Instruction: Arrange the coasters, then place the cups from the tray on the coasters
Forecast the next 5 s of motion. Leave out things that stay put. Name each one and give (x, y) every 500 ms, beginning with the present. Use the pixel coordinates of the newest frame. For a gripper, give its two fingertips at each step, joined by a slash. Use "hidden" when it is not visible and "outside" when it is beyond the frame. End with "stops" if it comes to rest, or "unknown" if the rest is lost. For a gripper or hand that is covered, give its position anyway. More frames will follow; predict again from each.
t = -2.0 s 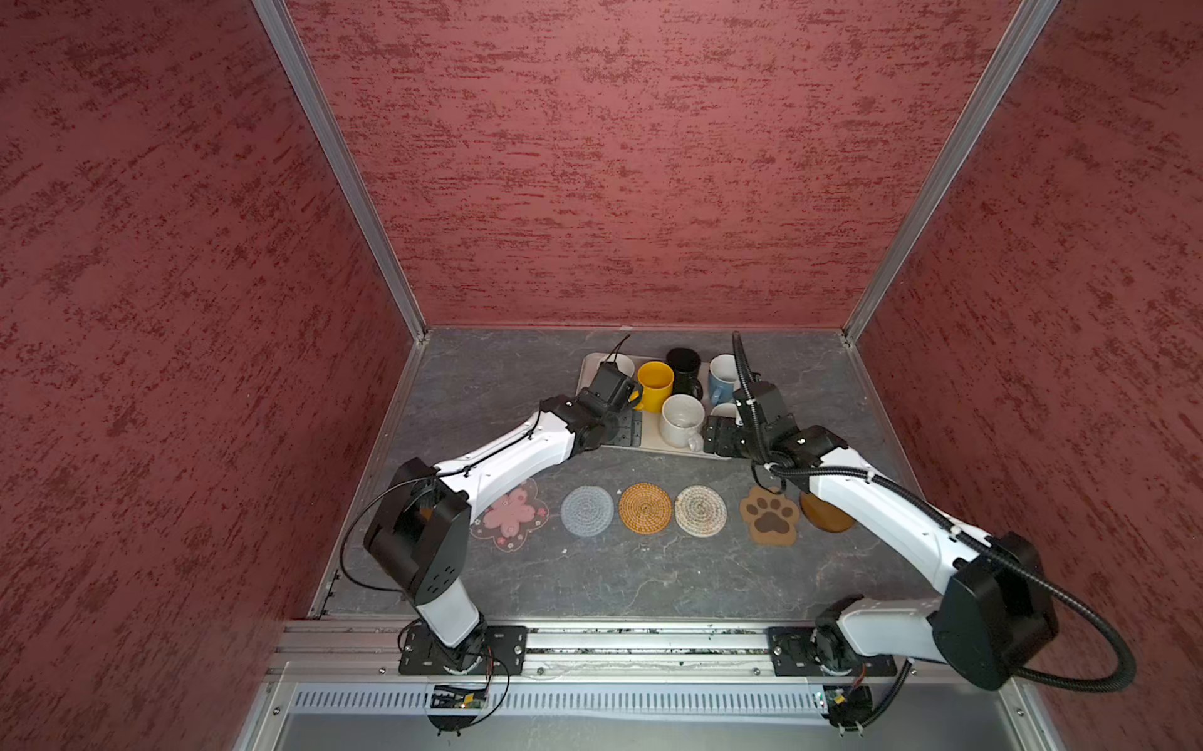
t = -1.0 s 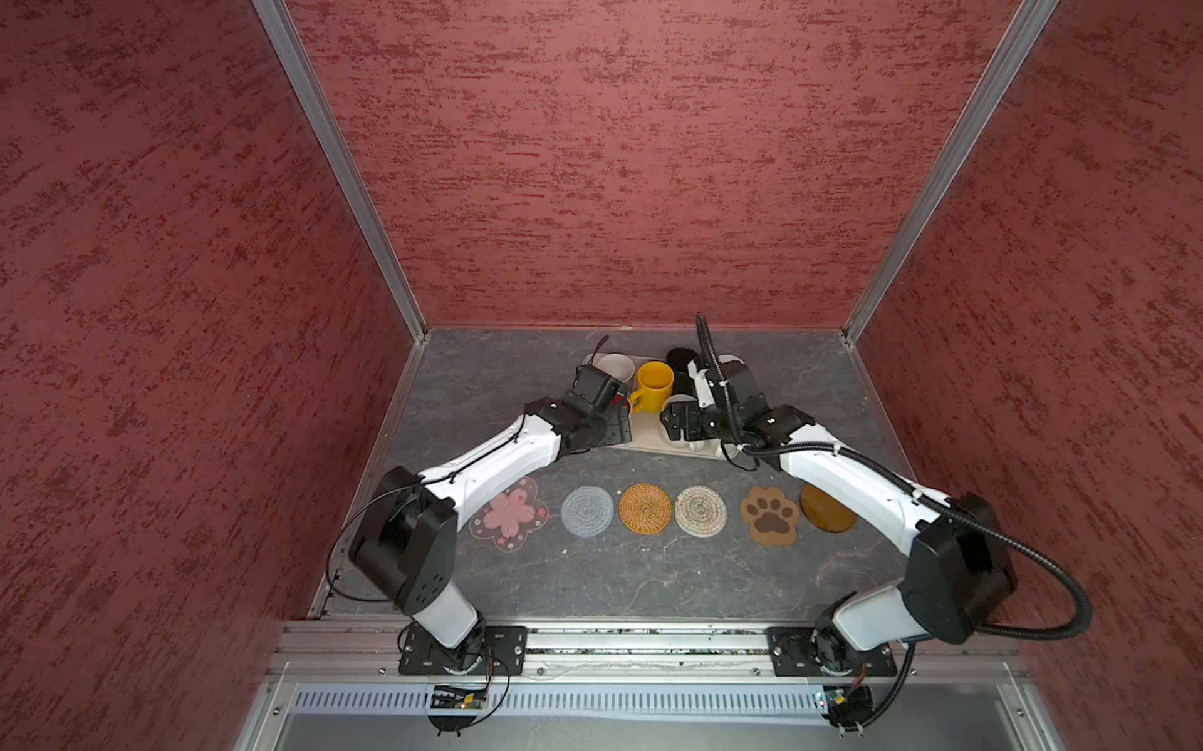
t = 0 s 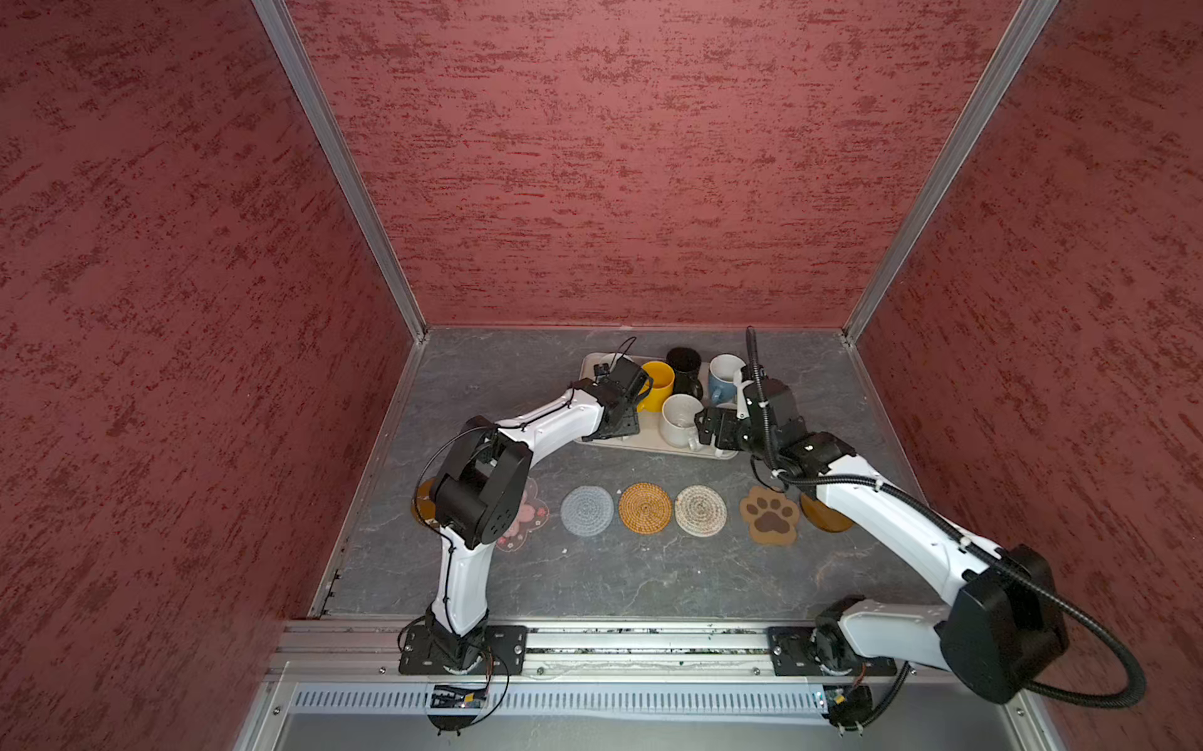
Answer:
robot's left gripper: (595, 428)/(626, 423) (582, 440)/(605, 437) (587, 433)/(609, 430) (594, 431)/(606, 430) (596, 432)/(602, 432) (585, 422)/(591, 422) (533, 445)/(540, 443) (479, 474)/(485, 470) (462, 492)/(467, 487) (453, 507)/(457, 501) (453, 508)/(457, 502)
robot's right gripper: (697, 417)/(739, 421) (695, 419)/(737, 423) (694, 420)/(736, 423) (694, 421)/(735, 425) (693, 421)/(735, 425) (680, 409)/(722, 409) (640, 393)/(679, 390) (626, 391)/(662, 388) (626, 396)/(663, 393) stops

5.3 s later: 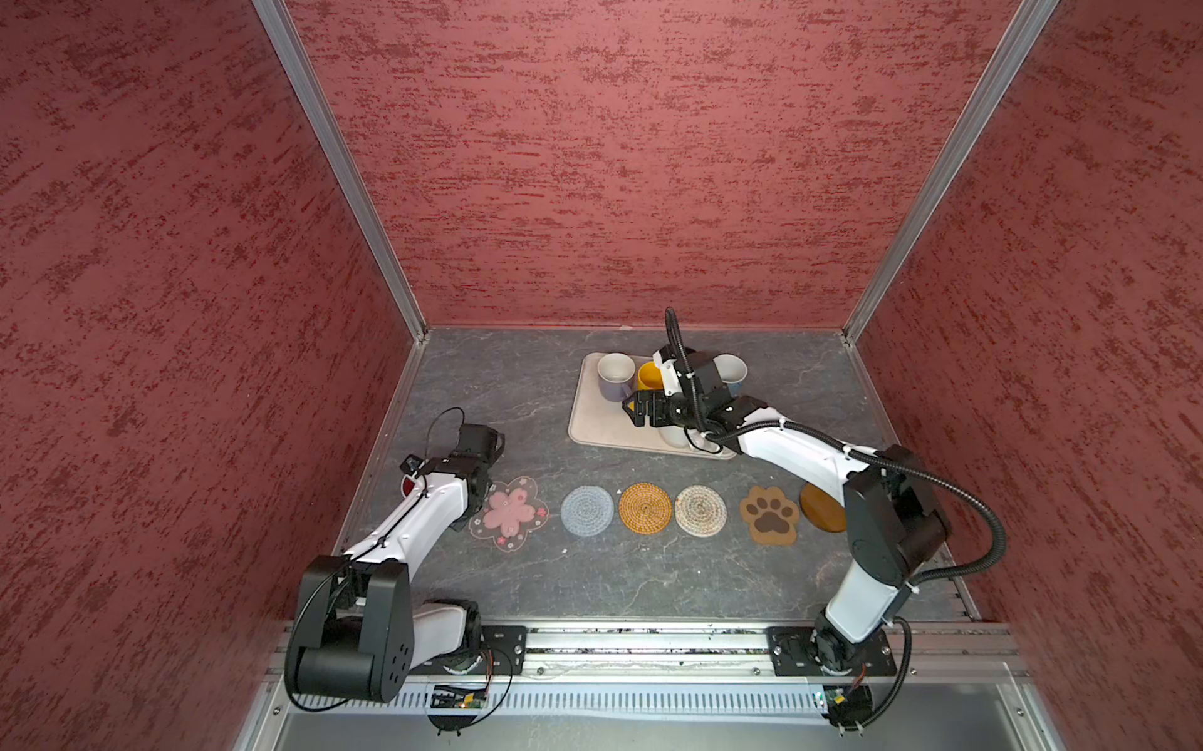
robot's left gripper: (453, 507)/(457, 501) (452, 506)/(461, 494) (446, 508)/(466, 480) (456, 467)/(493, 439) (535, 415)/(575, 408) (597, 387)/(623, 387) (603, 383)/(633, 381) (603, 390)/(632, 387) (606, 393)/(625, 392) (602, 400)/(615, 399) (603, 398)/(609, 397)
robot's right gripper: (624, 405)/(660, 402) (624, 405)/(660, 402) (624, 405)/(660, 402) (628, 398)/(666, 395) (660, 397)/(699, 398) (697, 400)/(736, 406) (707, 403)/(746, 412) stops

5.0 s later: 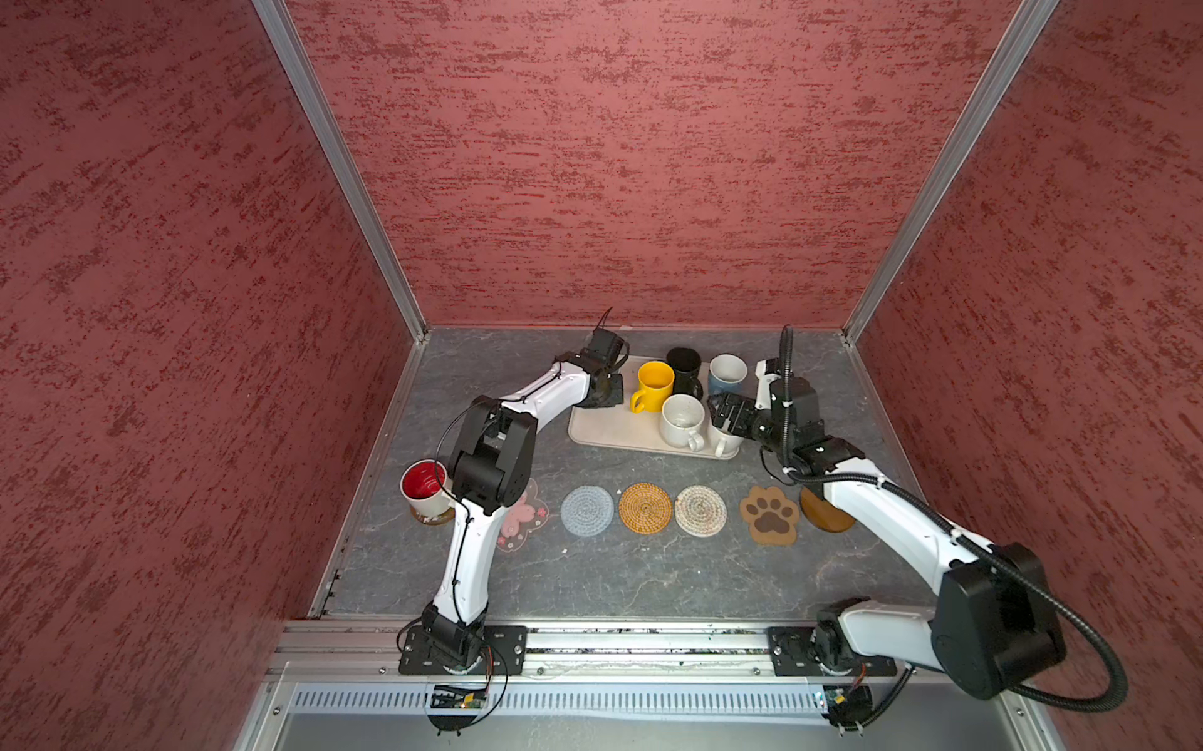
lavender mug: hidden hidden hidden hidden hidden (510, 459) (500, 478) (500, 489) stops
robot's left gripper: (603, 398)/(609, 397) (603, 397)/(609, 397) (600, 396)/(606, 396) (573, 413)/(579, 412) (538, 457)/(544, 456) (521, 485)/(528, 484) (509, 507)/(516, 505) (511, 516)/(518, 514) stops
robot's right gripper: (710, 399)/(747, 410) (708, 401)/(745, 410) (706, 404)/(744, 412) (688, 400)/(724, 405) (654, 398)/(690, 401) (626, 389)/(662, 390) (618, 393)/(655, 393) (617, 397)/(653, 397) stops

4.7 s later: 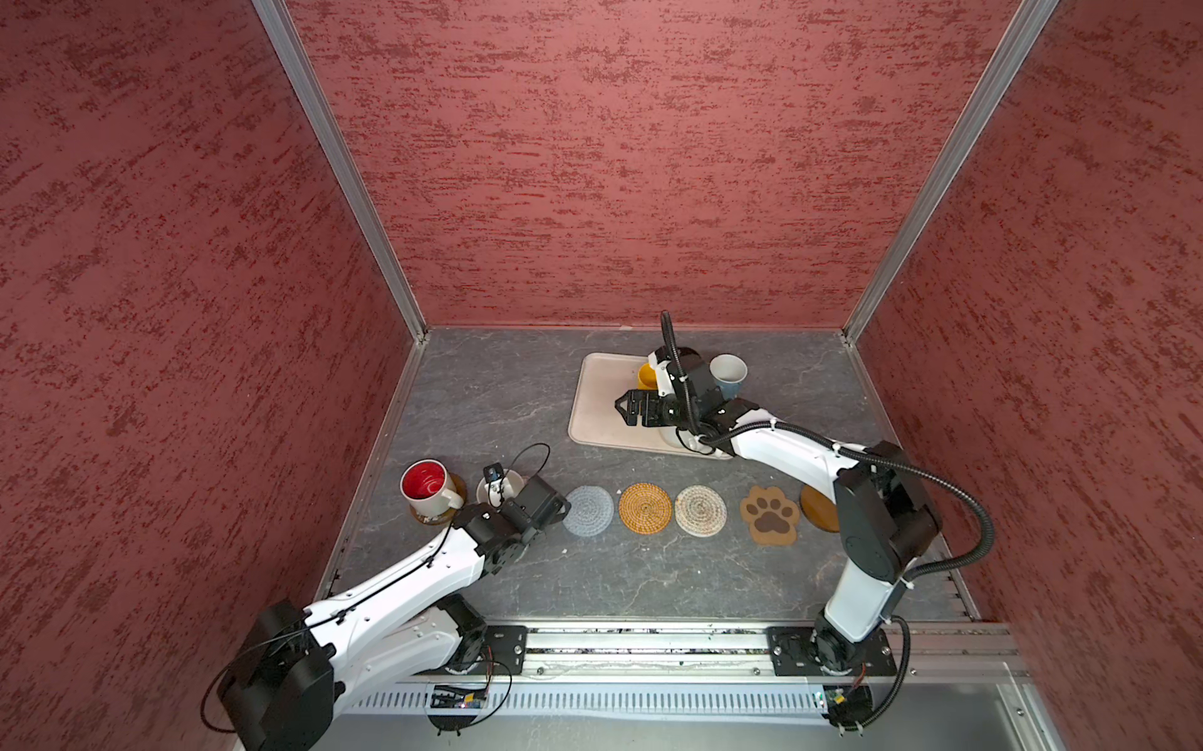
robot's left gripper: (511, 525)/(518, 523) (511, 525)/(518, 523) (507, 526)/(528, 518) (496, 523)/(536, 506) (508, 485)/(558, 479) (522, 452)/(573, 453) (527, 438)/(577, 438) stops
robot's right gripper: (617, 404)/(653, 403) (617, 404)/(653, 403) (617, 405)/(653, 404) (619, 406)/(655, 406) (636, 403)/(674, 402) (658, 427)/(696, 423) (668, 435)/(708, 430) (665, 448)/(702, 443) (662, 447)/(693, 443) (666, 444)/(690, 442) (672, 443)/(684, 442)

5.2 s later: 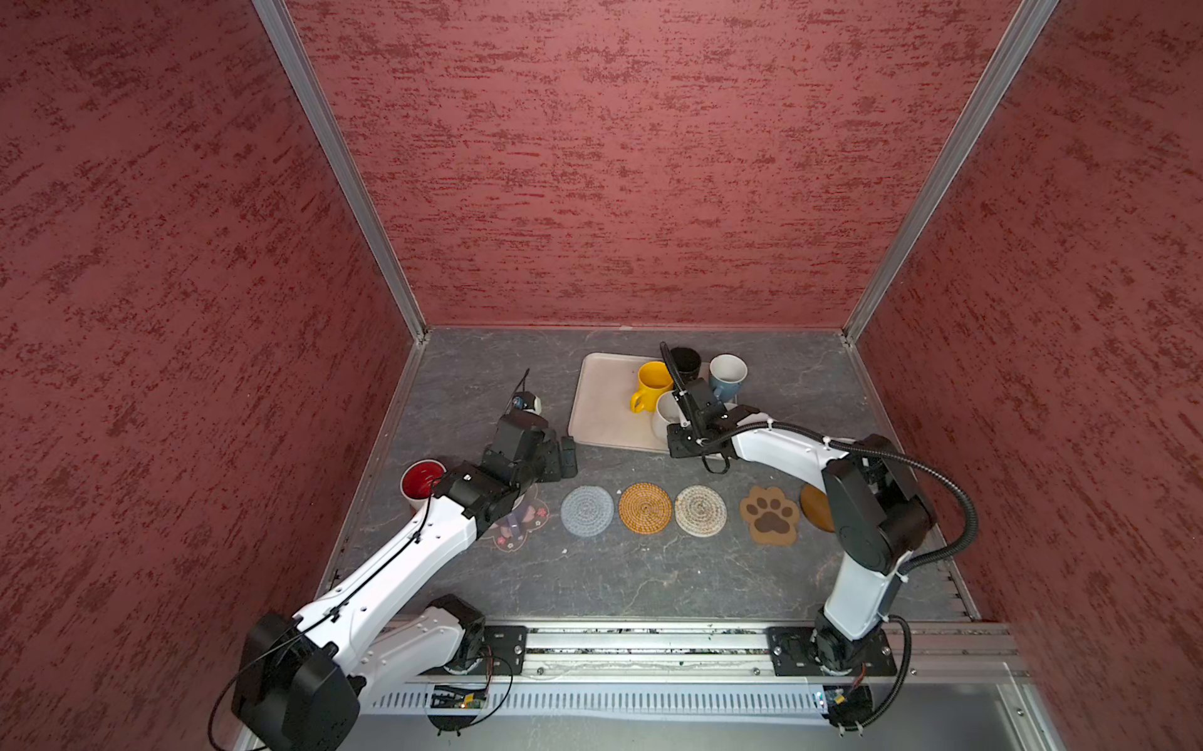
wide white speckled mug: (677, 419) (674, 420) (670, 418) (656, 418) (632, 437) (605, 463) (591, 479) (587, 485) stops
robot's left gripper: (525, 449)/(573, 446) (520, 446)/(568, 440) (520, 443)/(566, 435) (523, 424)/(569, 416) (502, 418)/(545, 404) (474, 435)/(507, 408) (472, 452)/(504, 422) stops
robot's right gripper: (673, 443)/(683, 442) (674, 442)/(681, 442) (674, 445)/(681, 444) (663, 446)/(670, 444) (639, 464)/(646, 461) (616, 491)/(622, 486) (607, 503)/(613, 498) stops

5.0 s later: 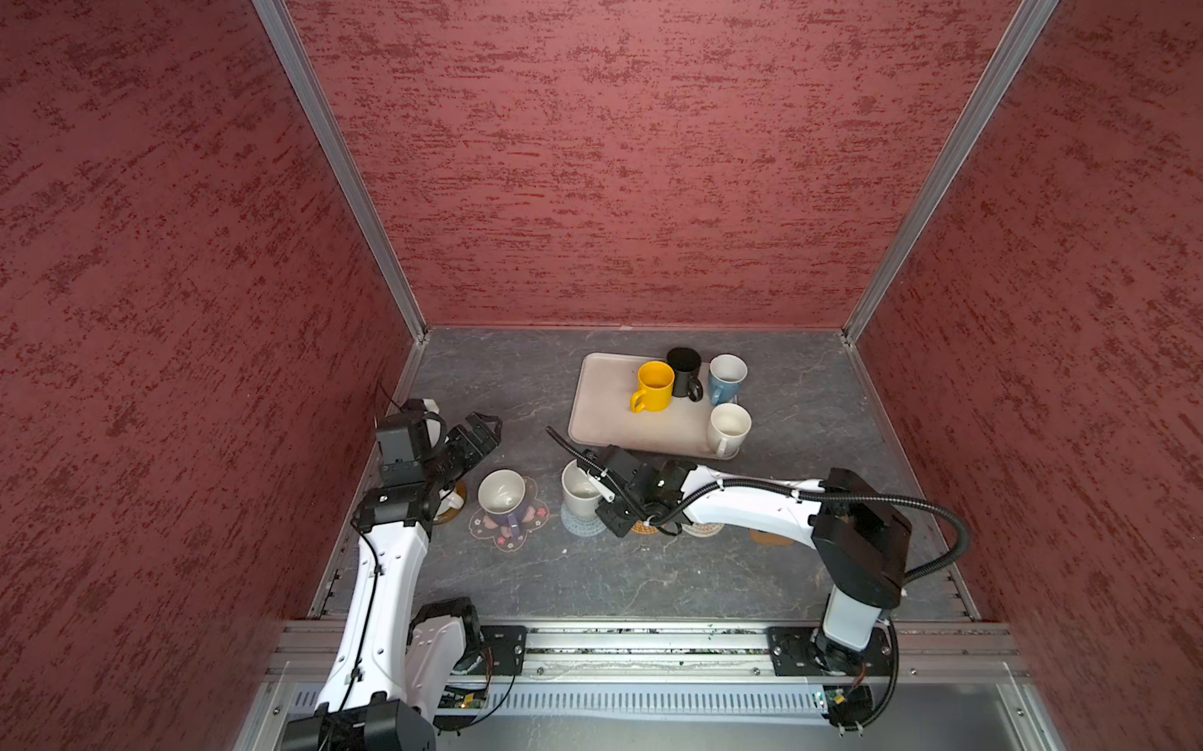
robot's left gripper: (469, 451)/(500, 421) (468, 451)/(500, 421) (472, 450)/(503, 421) (485, 443)/(517, 417) (533, 419)/(573, 404) (598, 400)/(639, 398) (657, 408)/(696, 415) (686, 425)/(720, 437) (701, 434)/(732, 447) (700, 441)/(722, 451) (705, 440)/(717, 446)
robot's right gripper: (605, 511)/(610, 505) (605, 513)/(610, 506) (597, 516)/(614, 497) (600, 507)/(621, 484) (632, 485)/(663, 461) (712, 444)/(747, 443) (758, 447)/(786, 463) (782, 438)/(803, 461) stops

